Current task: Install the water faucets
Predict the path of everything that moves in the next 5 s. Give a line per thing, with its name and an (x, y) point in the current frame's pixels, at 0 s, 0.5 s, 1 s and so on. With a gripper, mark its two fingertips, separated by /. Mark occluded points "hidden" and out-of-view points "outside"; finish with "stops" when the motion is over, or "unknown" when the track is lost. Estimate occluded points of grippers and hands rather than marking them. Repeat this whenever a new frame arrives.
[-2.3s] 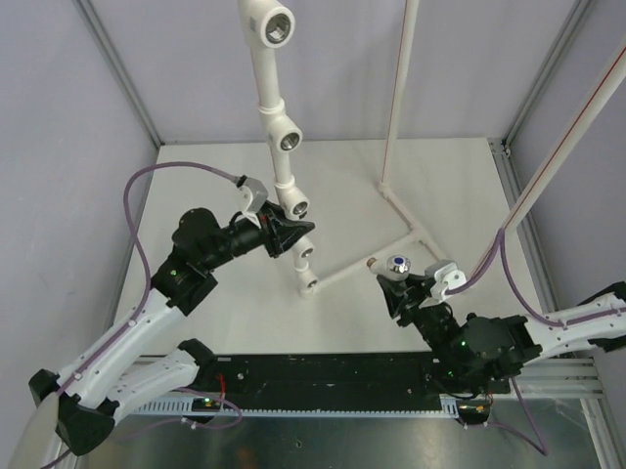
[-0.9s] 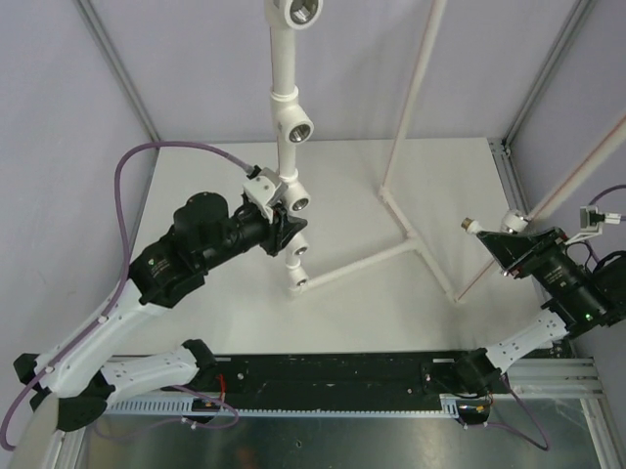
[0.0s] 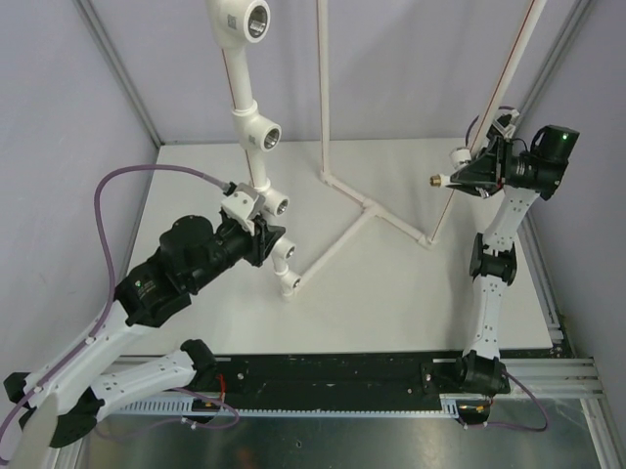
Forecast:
white faucet with chrome knob: (460, 174) (469, 193) (468, 218) (438, 226) (424, 230) (411, 235) (397, 239) (384, 244) (370, 249) (357, 253) (343, 258)
white pipe frame with threaded sockets: (330, 149) (327, 149) (326, 149) (326, 148) (329, 148) (332, 148) (335, 147) (338, 147) (341, 147) (344, 146) (347, 146)
robot's left gripper: (273, 221)/(282, 226) (272, 220)/(280, 225) (272, 219)/(281, 225) (273, 219)/(281, 225) (287, 214)/(295, 220) (300, 217)/(308, 224) stops
robot's right gripper: (452, 177)/(448, 181) (496, 192)/(494, 194) (449, 221)/(460, 222) (436, 227)/(445, 229) (392, 255)/(401, 251) (348, 252)/(355, 243) (338, 255)/(344, 246) (335, 262)/(340, 253) (332, 261)/(336, 252) stops

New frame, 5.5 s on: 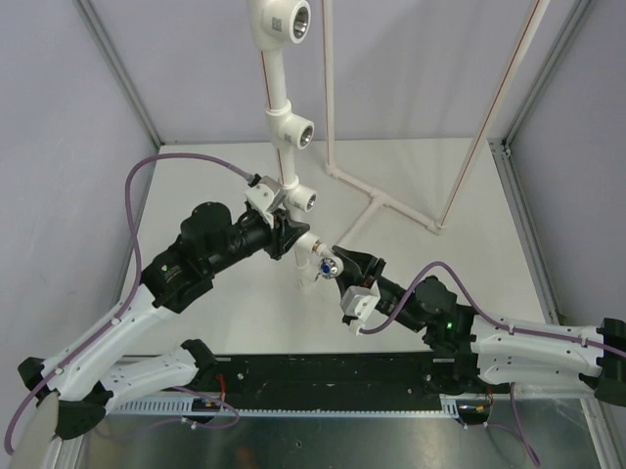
white faucet with chrome knob: (329, 263) (332, 261) (335, 259) (339, 257) (342, 255) (346, 253) (349, 251) (353, 249) (356, 247) (359, 248) (361, 254)
robot's left gripper: (304, 219)/(311, 226) (303, 218)/(310, 225) (301, 216)/(308, 222) (301, 212)/(308, 218) (299, 211)/(307, 217) (300, 211)/(307, 217) (299, 209)/(306, 215) (302, 213)/(309, 220) (305, 217)/(312, 224) (327, 225)/(344, 260) (332, 229)/(341, 268)
robot's right gripper: (327, 257)/(332, 248) (324, 256)/(328, 247) (319, 253)/(321, 247) (316, 250)/(318, 244) (313, 252)/(317, 244) (311, 254)/(318, 245) (312, 247)/(319, 241) (317, 248)/(322, 247) (323, 249)/(327, 250) (343, 254)/(345, 256) (343, 262)/(346, 264)

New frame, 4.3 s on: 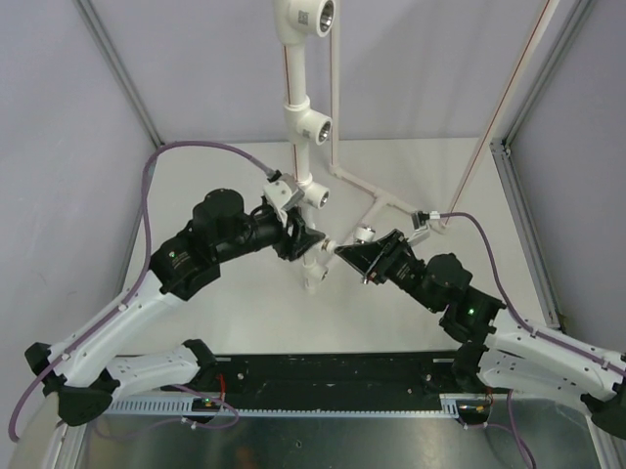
white faucet with chrome knob: (358, 246) (360, 252) (363, 257) (359, 266) (360, 271) (370, 271) (378, 271) (368, 268) (357, 262) stops
robot's left gripper: (315, 220)/(328, 237) (332, 227)/(344, 267) (330, 228)/(337, 255) (332, 227)/(334, 237) (329, 223)/(335, 245) (295, 237)/(314, 263) (307, 240)/(326, 263) (324, 250)/(328, 256) (329, 248)/(333, 254) (335, 244)/(340, 252) (335, 246)/(339, 254)
robot's right gripper: (335, 250)/(338, 252) (345, 257)/(348, 260) (342, 265)/(345, 266) (343, 268)/(347, 269) (342, 277)/(347, 275) (358, 276)/(364, 273) (362, 278)/(368, 275) (357, 279)/(364, 271) (349, 264)/(356, 254) (356, 258)/(363, 249) (352, 256)/(358, 247)

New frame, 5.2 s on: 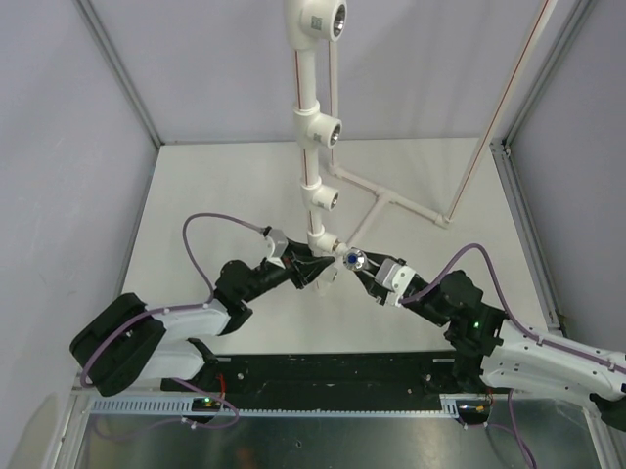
white faucet with chrome knob: (352, 258) (328, 270) (307, 280) (318, 280) (323, 282) (324, 284) (326, 285) (328, 285) (331, 285) (335, 281) (342, 275)
white pipe frame with threaded sockets: (366, 141) (317, 146) (281, 152) (342, 156) (372, 158) (372, 158) (373, 157) (375, 155) (376, 153) (382, 149) (382, 147)
robot's left gripper: (329, 249)/(334, 256) (311, 255)/(316, 263) (306, 263)/(311, 269) (308, 258)/(313, 265) (295, 263)/(315, 291) (250, 241)/(276, 268) (243, 166)/(276, 197) (284, 194)/(304, 231) (315, 199)/(320, 213) (330, 195)/(332, 204) (329, 184)/(334, 192)
robot's right gripper: (345, 259)/(350, 249) (320, 268)/(324, 258) (303, 271)/(306, 263) (321, 262)/(326, 254) (319, 280)/(323, 271) (320, 282)/(324, 273) (325, 280)/(329, 271) (326, 282)/(331, 273) (330, 281)/(334, 272) (334, 276)/(339, 267) (342, 267)/(348, 259)

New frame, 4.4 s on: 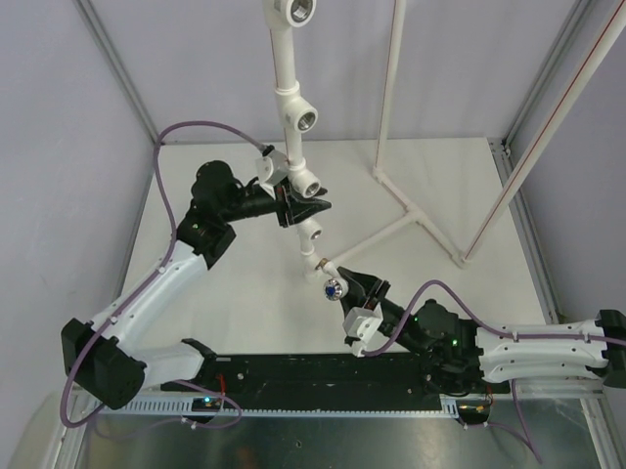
white faucet with chrome knob: (334, 282) (341, 276) (348, 269) (350, 267) (352, 265) (344, 269) (335, 271) (334, 267) (339, 267) (345, 268) (344, 265)
white pipe frame with threaded sockets: (381, 149) (382, 147) (382, 146) (381, 146) (388, 150) (397, 155) (397, 156) (397, 156) (400, 157) stops
robot's left gripper: (328, 192)/(331, 204) (331, 187)/(336, 196) (320, 171)/(326, 178) (327, 172)/(332, 177) (321, 187)/(328, 195) (327, 200)/(333, 207) (327, 200)/(333, 207) (327, 199)/(334, 207) (331, 202)/(338, 209) stops
robot's right gripper: (332, 278)/(337, 269) (341, 268)/(347, 259) (344, 265)/(351, 257) (346, 262)/(352, 253) (348, 261)/(355, 252) (337, 271)/(342, 262) (336, 264)/(342, 256) (333, 262)/(339, 254) (337, 261)/(343, 253) (345, 266)/(352, 257) (342, 267)/(349, 259)

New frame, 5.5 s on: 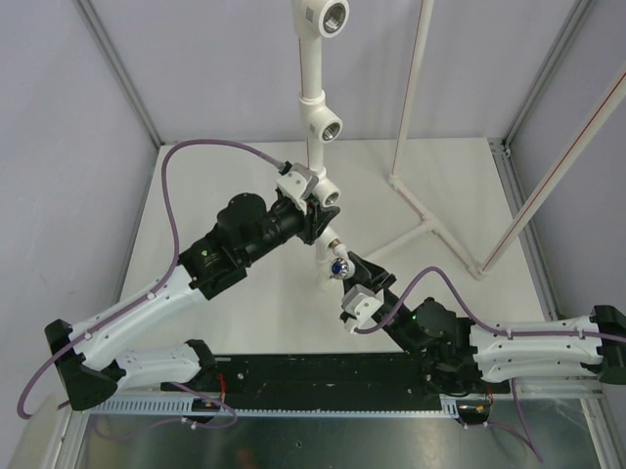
white faucet with chrome knob: (341, 262) (337, 257) (336, 251) (342, 247) (355, 246) (360, 252) (362, 257) (360, 258) (365, 256) (373, 252) (377, 247)
robot's right gripper: (341, 260)/(348, 252) (335, 256)/(342, 249) (333, 251)/(342, 245) (332, 249)/(342, 244) (337, 247)/(345, 245) (342, 247)/(346, 250) (345, 250)/(344, 255) (345, 251)/(341, 257) (346, 265)/(343, 271) (356, 260)/(361, 261) (358, 248)/(367, 244)

